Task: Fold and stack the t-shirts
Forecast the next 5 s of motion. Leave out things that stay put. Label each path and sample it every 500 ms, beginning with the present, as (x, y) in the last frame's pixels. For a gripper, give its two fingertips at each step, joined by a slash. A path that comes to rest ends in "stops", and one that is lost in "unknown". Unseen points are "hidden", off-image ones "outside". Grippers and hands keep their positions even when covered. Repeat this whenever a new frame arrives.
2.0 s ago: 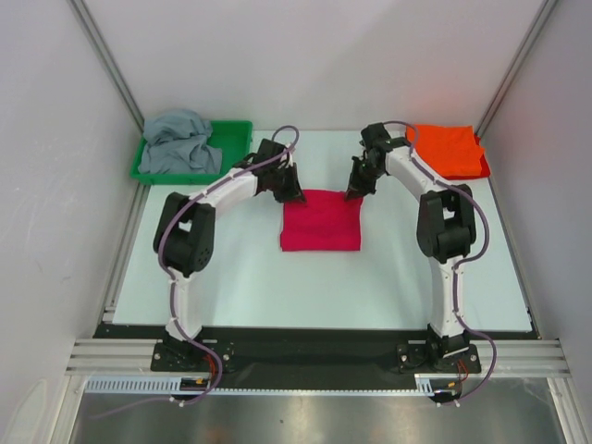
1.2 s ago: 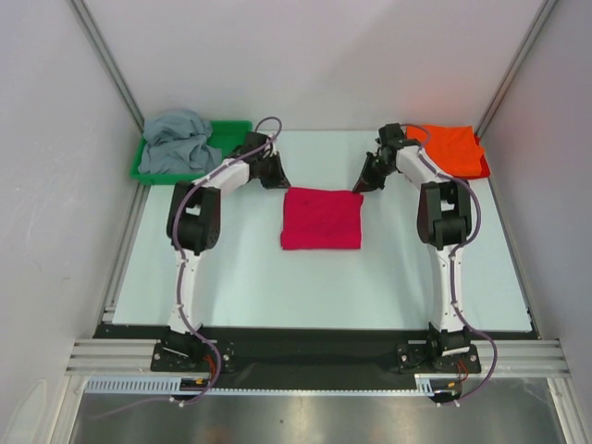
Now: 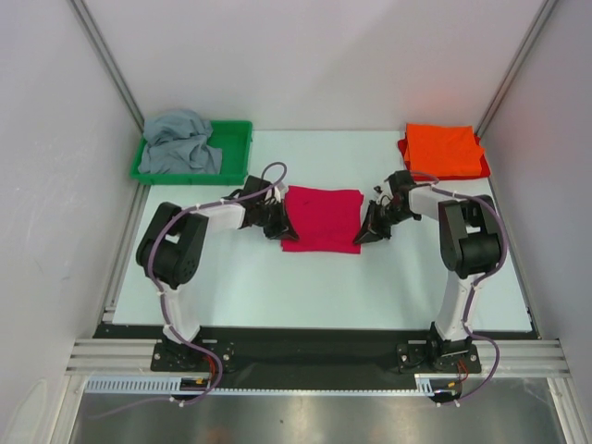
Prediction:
robot's left gripper: (298, 238)/(298, 238) (298, 230)/(298, 230) (285, 240)/(285, 240) (293, 222)/(294, 222) (316, 217)/(323, 216) (303, 217)/(309, 216) (322, 239)/(342, 228) (351, 269)/(359, 252) (350, 266)/(356, 249) (348, 257)/(353, 243) (349, 249)/(350, 245)
robot's right gripper: (354, 242)/(354, 242) (322, 234)/(322, 234) (342, 238)/(342, 238) (360, 222)/(368, 228) (359, 214)/(373, 226) (355, 214)/(368, 225) (371, 210)/(387, 223) (395, 186)/(414, 199) (394, 196)/(413, 208) (394, 194)/(413, 207) (390, 199)/(408, 212)

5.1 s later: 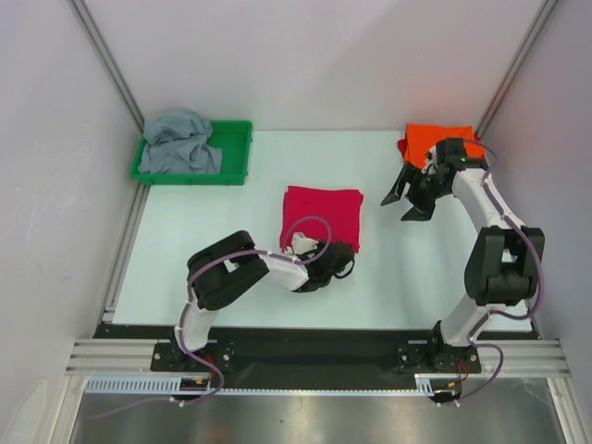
folded crimson t-shirt: (321, 220) (318, 216) (315, 212) (315, 211) (315, 211) (317, 210) (333, 190) (361, 179) (391, 167) (405, 151) (407, 144)
robot's left gripper: (348, 247)/(349, 246) (340, 239)/(340, 238) (342, 238)/(342, 237) (341, 235)/(341, 234) (341, 235)/(342, 234) (342, 237)/(343, 235) (331, 242)/(340, 225) (279, 258)/(292, 255) (275, 276)/(289, 276) stops
robot's right gripper: (383, 204)/(402, 218) (370, 209)/(387, 223) (347, 215)/(364, 227) (340, 218)/(353, 231) (337, 213)/(347, 226) (341, 215)/(343, 218) (352, 177)/(352, 177) (389, 172)/(389, 172) (412, 150)/(412, 150) (422, 134)/(422, 134) (423, 128)/(423, 128)

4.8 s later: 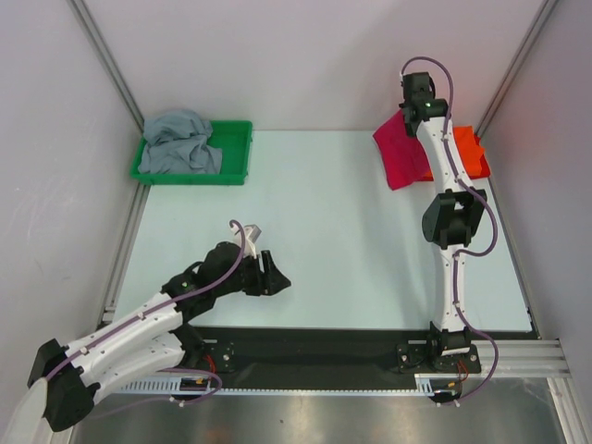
folded crimson t-shirt: (407, 148) (408, 139) (412, 130) (416, 129) (426, 129) (431, 135) (436, 136) (440, 139) (442, 142) (445, 146) (450, 149)
robot's left gripper: (274, 281)/(289, 281) (274, 279)/(289, 280) (275, 280)/(289, 281) (274, 282)/(288, 282) (274, 280)/(289, 281) (272, 282)/(287, 284) (270, 282)/(286, 285) (268, 285)/(284, 287) (267, 285)/(283, 288) (265, 284)/(281, 288) (260, 279)/(277, 282)
robot's right gripper: (423, 132)/(423, 132) (424, 122)/(424, 122) (431, 116)/(431, 116) (434, 114)/(434, 114) (446, 116)/(446, 116) (445, 123)/(445, 123) (453, 124)/(453, 124) (462, 124)/(462, 124) (454, 136)/(454, 136) (459, 134)/(459, 134) (465, 138)/(493, 138)

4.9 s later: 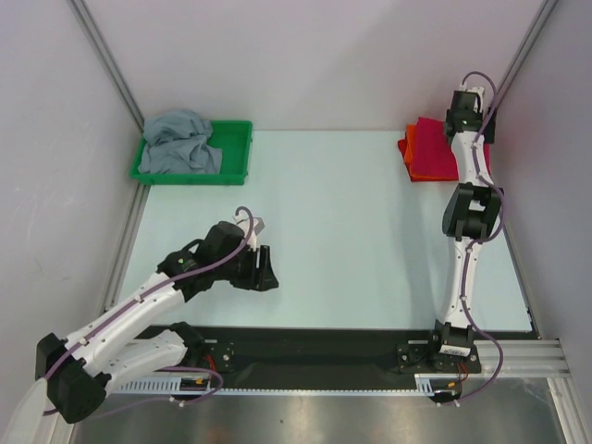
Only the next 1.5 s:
robot's left gripper: (261, 280)/(277, 283) (268, 263)/(284, 264) (270, 252)/(285, 254) (261, 266)/(275, 264)
robot's right gripper: (464, 139)/(491, 139) (445, 124)/(475, 127) (396, 157)/(425, 163) (373, 241)/(396, 251)

